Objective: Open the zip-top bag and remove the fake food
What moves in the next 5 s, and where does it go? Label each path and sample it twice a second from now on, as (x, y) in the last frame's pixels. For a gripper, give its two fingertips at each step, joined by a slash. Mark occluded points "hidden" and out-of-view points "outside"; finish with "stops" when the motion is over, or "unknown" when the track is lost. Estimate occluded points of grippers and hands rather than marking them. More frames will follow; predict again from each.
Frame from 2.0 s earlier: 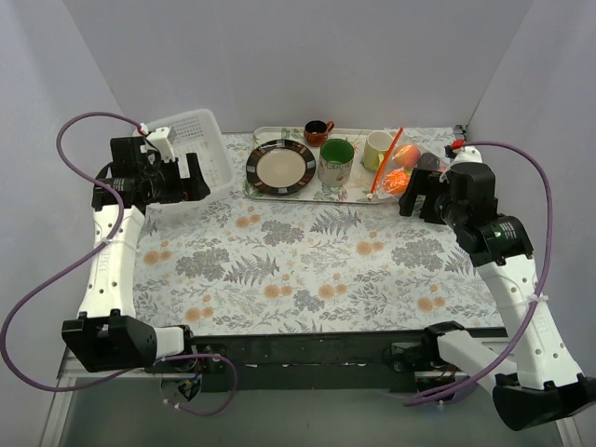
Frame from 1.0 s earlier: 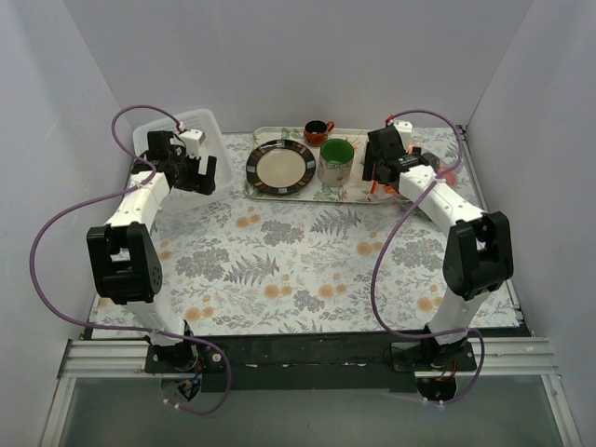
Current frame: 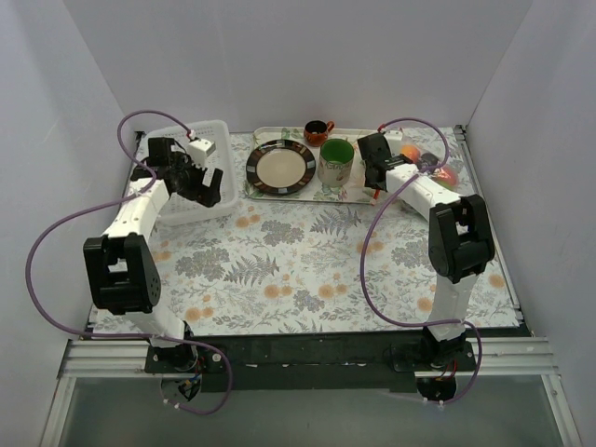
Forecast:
white plastic basket: (190, 172) (192, 176) (192, 177) (199, 200) (219, 242) (240, 264) (258, 267) (270, 269) (285, 266) (302, 263) (330, 257)
clear zip-top bag with orange zipper: (416, 172) (422, 176) (424, 188) (400, 205) (399, 209) (383, 202) (362, 197) (326, 199) (324, 215) (325, 230) (349, 241)
fake peach: (408, 156) (408, 159) hidden (404, 177) (398, 178) (382, 172) (354, 165) (312, 170) (316, 185) (323, 199) (347, 207)
fake green pear: hidden hidden hidden (381, 198) (382, 206) (366, 201) (342, 197) (304, 202) (304, 216) (307, 229) (330, 236)
fake orange: hidden hidden hidden (398, 201) (401, 205) (388, 202) (365, 196) (330, 199) (331, 216) (335, 231) (354, 236)
robot's left gripper: (195, 187)/(221, 199) (196, 209)/(221, 222) (184, 166)/(214, 178) (186, 209)/(213, 222) (233, 271)/(252, 296) (298, 273)/(312, 301) (249, 191)/(276, 215) (153, 217)/(191, 233) (162, 248)/(191, 267) (213, 236)/(237, 254) (246, 222)/(271, 242)
robot's right gripper: (379, 183)/(394, 185) (392, 195)/(392, 195) (401, 202)/(401, 202) (409, 193)/(409, 193) (414, 196)/(414, 196) (410, 196)/(410, 196) (391, 187)/(391, 187) (315, 189)/(315, 189) (299, 219)/(299, 219) (353, 216)/(353, 216) (356, 225)/(356, 225)

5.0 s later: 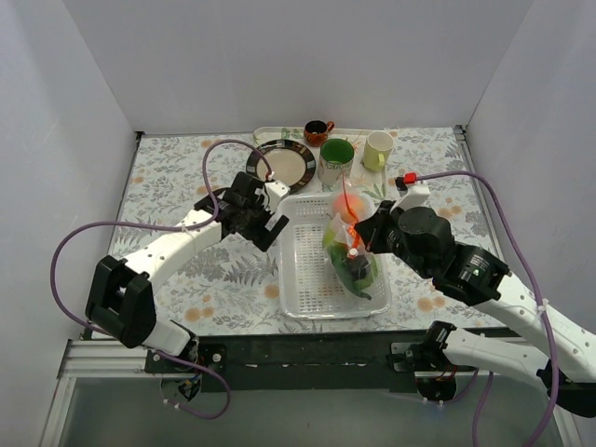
clear zip-top bag with orange zipper: (350, 242) (269, 198) (235, 241) (234, 270) (239, 274) (240, 274) (237, 276) (235, 275) (232, 266) stops
fake peach: (348, 208) (258, 166) (216, 221) hidden hidden hidden (201, 266) (198, 266) stops
fake green pear: (332, 237) (247, 202) hidden (213, 281) (219, 287) stops
fake orange: (355, 237) (277, 191) (233, 230) (230, 253) (237, 259) (240, 261) (244, 264) (241, 262) (236, 253) (231, 254) (229, 255)
robot's left gripper: (246, 222)/(271, 242) (201, 162)/(240, 180) (132, 180)/(183, 202) (189, 220)/(216, 250) (221, 229)/(233, 261) (229, 246)/(234, 267) (235, 256)/(236, 259) (227, 255)/(227, 257) (227, 244)/(228, 246) stops
robot's right gripper: (356, 225)/(356, 225) (276, 185)/(276, 185) (209, 225)/(209, 225) (230, 247)/(230, 247) (238, 251)/(238, 251) (238, 248)/(238, 248) (240, 252)/(240, 252) (256, 223)/(266, 200) (279, 261)/(286, 240) (272, 244)/(280, 225) (267, 253)/(266, 234)

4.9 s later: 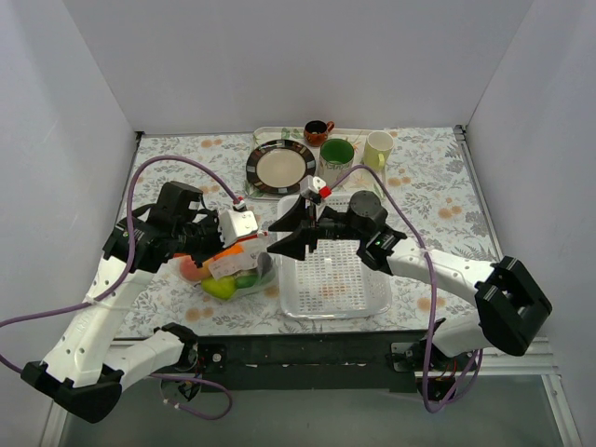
clear zip-top bag with orange zipper: (227, 266) (226, 266) (226, 266) (227, 269) (229, 276) (229, 278) (229, 279) (229, 280) (229, 280) (233, 275) (243, 259)
fake peach: (194, 267) (194, 266) (196, 268) (197, 272) (201, 283) (202, 285) (203, 288) (203, 290) (203, 290) (209, 286) (223, 272)
fake green pear: (220, 287) (218, 287) (222, 288) (224, 290) (231, 296) (233, 298) (235, 299) (236, 299) (236, 299) (241, 295) (252, 281)
fake orange: (229, 255) (227, 255) (230, 255) (231, 257) (234, 264) (235, 265) (236, 266) (236, 267) (237, 268) (241, 264) (247, 250)
robot's left gripper: (225, 247)/(226, 249) (225, 245)/(226, 247) (226, 245)/(227, 247) (227, 247)/(228, 249) (225, 223)/(240, 260) (256, 205)/(269, 238) (261, 230)/(264, 243) (262, 233)/(265, 247) (263, 242)/(263, 245) (260, 242)/(260, 245) (248, 244)/(249, 248)
robot's right gripper: (267, 248)/(268, 229) (265, 254)/(264, 239) (264, 249)/(263, 236) (263, 245)/(262, 235) (260, 241)/(260, 241) (256, 243)/(256, 243) (259, 244)/(259, 244) (259, 244)/(259, 244) (259, 246)/(259, 246) (266, 237)/(266, 237) (275, 218)/(275, 218)

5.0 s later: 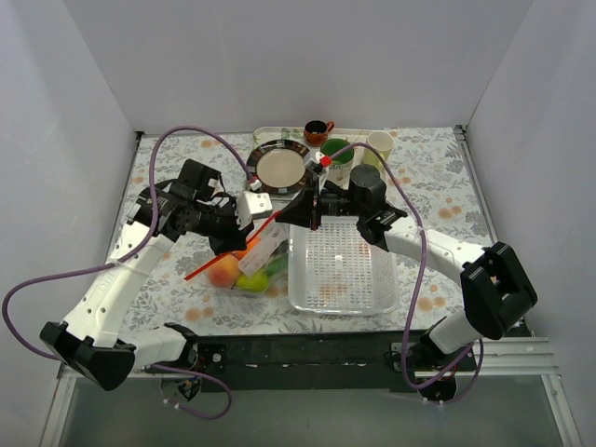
clear zip-top bag with orange zipper: (244, 258) (247, 239) (233, 239) (181, 231) (178, 252) (180, 264) (177, 276) (178, 277) (211, 279) (218, 278) (223, 278)
fake peach: (223, 271) (227, 249) (205, 247) (164, 215) (179, 248) (185, 273) (183, 297) (183, 298) (230, 296) (243, 297) (246, 296)
fake green pear: (252, 280) (255, 262) (234, 262) (161, 234) hidden hidden (151, 293) (153, 293) (202, 294) (213, 296) (219, 299)
fake orange: (248, 249) (252, 229) (238, 235) (187, 223) (203, 250) (207, 261) (201, 271) (202, 270) hidden (254, 264) (254, 266)
robot's left gripper: (246, 245)/(247, 248) (199, 246)/(201, 249) (175, 240)/(177, 243) (138, 185)/(141, 188) (169, 252)/(172, 254) (144, 234)/(175, 253) (100, 271)/(135, 277) (120, 274)/(151, 279) (173, 267)/(196, 275) (157, 270)/(185, 278) (150, 271)/(180, 280)
robot's right gripper: (276, 216)/(276, 216) (281, 188)/(281, 188) (272, 194)/(272, 194) (249, 162)/(249, 162) (251, 216)/(251, 216) (243, 266)/(243, 266) (246, 276)/(246, 276) (243, 291)/(243, 291) (226, 285)/(226, 285) (242, 286)/(242, 286) (260, 300)/(260, 300)

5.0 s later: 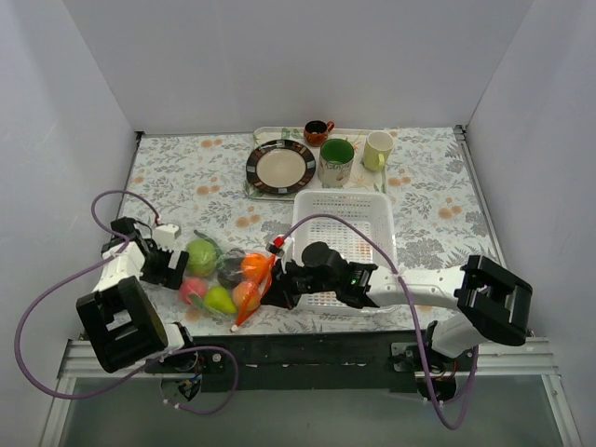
white plastic basket: (345, 251) (345, 251) (349, 249) (354, 246) (357, 245) (357, 245) (357, 245) (357, 245) (362, 245) stops
fake peach: (246, 296) (252, 292) (246, 293) (242, 297) (241, 295) (241, 288) (243, 287) (247, 282) (288, 262) (332, 228) (353, 237)
robot's left gripper: (152, 277)/(181, 286) (152, 286)/(182, 294) (140, 276)/(171, 283) (140, 275)/(170, 281) (148, 280)/(178, 284) (164, 269)/(190, 266) (175, 278)/(196, 273) (182, 265)/(189, 264) (178, 249)/(179, 249) (169, 262)/(191, 259) (182, 268)/(190, 266)
robot's right gripper: (260, 301)/(260, 301) (250, 306)/(254, 300) (259, 298)/(266, 288) (252, 312)/(268, 287) (240, 318)/(255, 294) (239, 302)/(254, 284) (241, 303)/(255, 285) (243, 297)/(259, 279) (280, 285)/(298, 268) (322, 243)/(345, 232) (348, 249)/(372, 244)

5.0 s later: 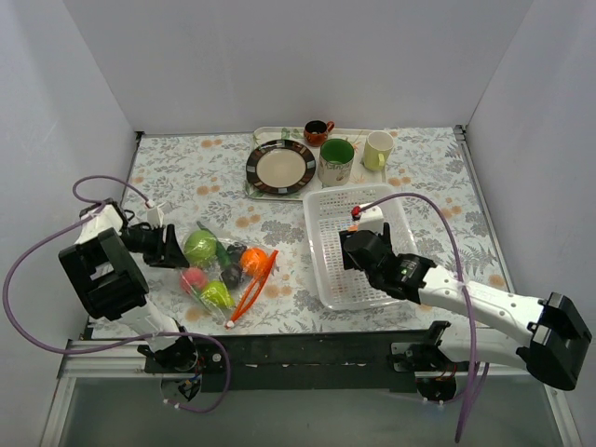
clear zip-top bag with orange zipper: (224, 273) (226, 272) (229, 275) (229, 275) (229, 275) (229, 276) (229, 276) (228, 272) (227, 263) (221, 260) (215, 258)
fake peach: (354, 237) (353, 268) (356, 265) (363, 254) (363, 254) (360, 263) (369, 267) (360, 264) (360, 256) (361, 255) hidden
fake green pear: (217, 294) (220, 293) (224, 296) (224, 296) (225, 296) (227, 298) (229, 299) (239, 294) (266, 283) (311, 250) (355, 230)
fake orange: (254, 261) (256, 260) (259, 260) (259, 260) (259, 259) (258, 259) (259, 259) (258, 257) (255, 250) (250, 248) (242, 246)
robot's left gripper: (182, 266)/(189, 264) (186, 256)/(193, 256) (188, 224)/(200, 226) (160, 253)/(186, 249) (180, 286)/(198, 276) (190, 277)/(191, 277) (193, 278)/(194, 277) (190, 266)/(191, 266) (193, 244)/(194, 244) (192, 239)/(193, 239) (194, 254)/(195, 254)
robot's right gripper: (348, 250)/(372, 245) (330, 248)/(361, 240) (283, 286)/(305, 269) (275, 296)/(295, 279) (266, 290)/(285, 273) (251, 300)/(267, 282) (246, 311)/(258, 295) (250, 305)/(250, 305) (278, 295)/(278, 295) (328, 262)/(328, 262) (349, 249)/(368, 246)

